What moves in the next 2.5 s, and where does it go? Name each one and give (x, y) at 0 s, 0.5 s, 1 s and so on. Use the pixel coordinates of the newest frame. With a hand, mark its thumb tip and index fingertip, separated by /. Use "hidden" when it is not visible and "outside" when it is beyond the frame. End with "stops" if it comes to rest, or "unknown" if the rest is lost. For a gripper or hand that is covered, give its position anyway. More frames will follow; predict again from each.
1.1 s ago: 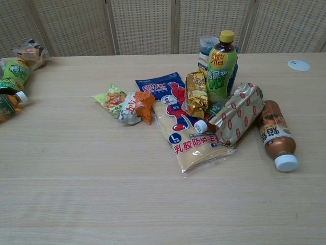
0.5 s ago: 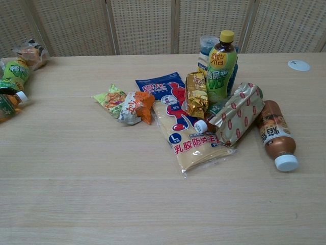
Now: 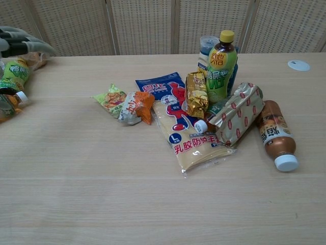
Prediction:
orange and white snack bag: (137, 107) (137, 107) (137, 107) (137, 107) (140, 101) (146, 75)
five-fingered robot hand: (10, 108)/(55, 53) (84, 115)/(122, 73) (118, 124)/(152, 87) (125, 126)/(156, 91) (129, 112)/(152, 84) (134, 88)/(159, 54)

